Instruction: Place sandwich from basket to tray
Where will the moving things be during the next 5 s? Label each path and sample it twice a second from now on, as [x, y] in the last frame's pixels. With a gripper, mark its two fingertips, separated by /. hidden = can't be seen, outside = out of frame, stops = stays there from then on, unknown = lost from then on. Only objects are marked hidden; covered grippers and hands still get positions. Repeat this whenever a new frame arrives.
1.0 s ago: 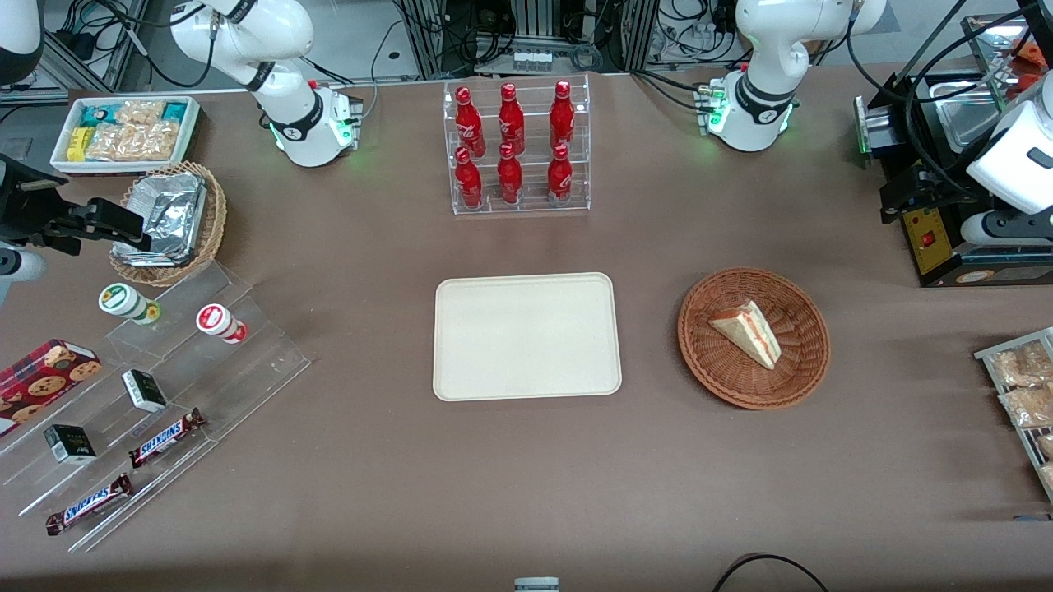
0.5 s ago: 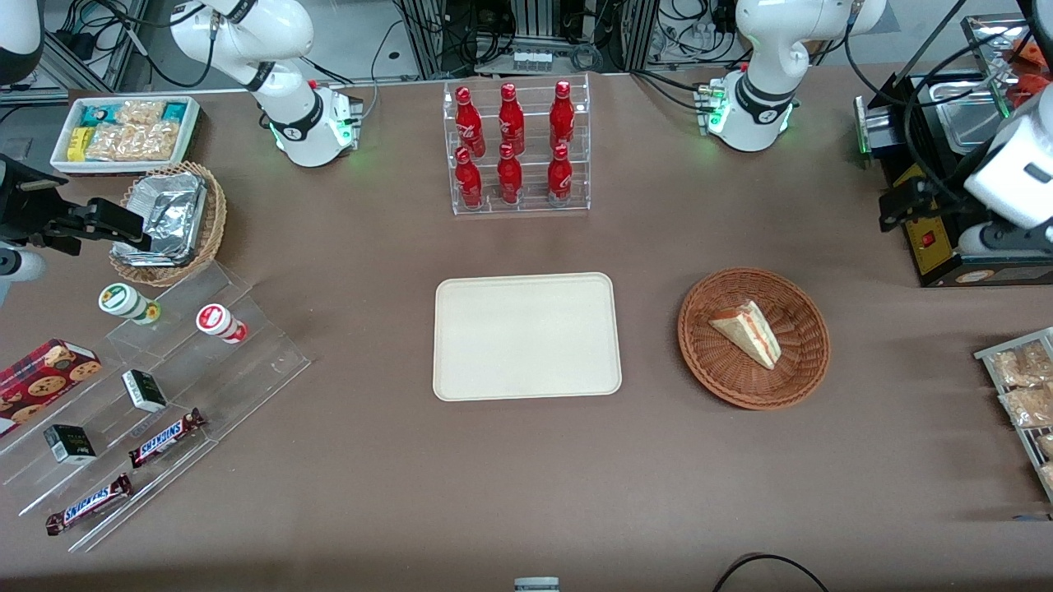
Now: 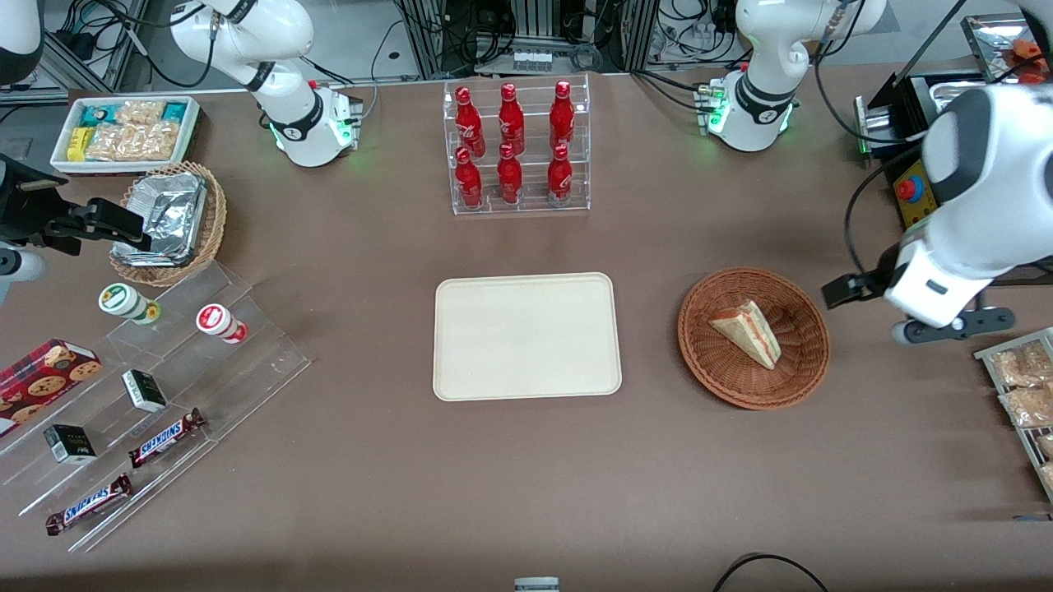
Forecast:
triangular sandwich: [747, 334] [747, 334] [747, 334] [747, 334] [747, 334] [742, 331] [737, 329] [700, 326] [621, 325] [543, 323] [522, 322]
gripper: [832, 301]/[891, 291] [780, 329]/[818, 300] [746, 327]/[778, 298] [736, 328]/[767, 299] [732, 329]/[762, 300] [734, 328]/[752, 311] [749, 313]/[757, 306] [674, 299]/[683, 296] [549, 291]/[557, 291] [518, 299]/[526, 299] [521, 304]/[530, 304]

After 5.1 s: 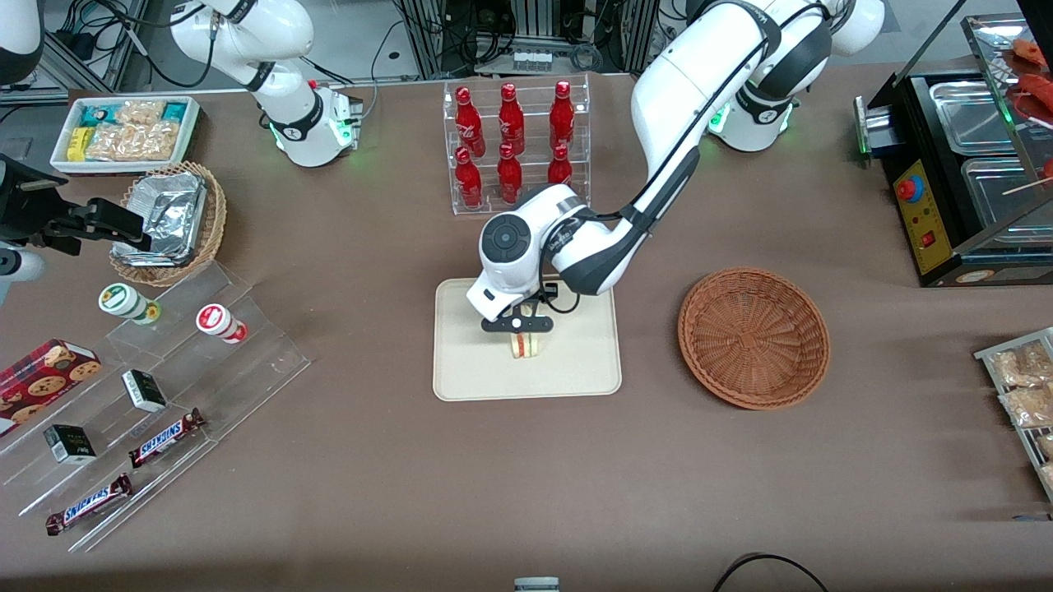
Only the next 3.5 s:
gripper: [516, 304]/[532, 303] [491, 307]/[537, 305] [568, 306]/[622, 288] [686, 302]/[743, 281] [785, 237]/[852, 225] [829, 192]/[900, 188] [872, 191]/[946, 193] [903, 197]/[978, 200]

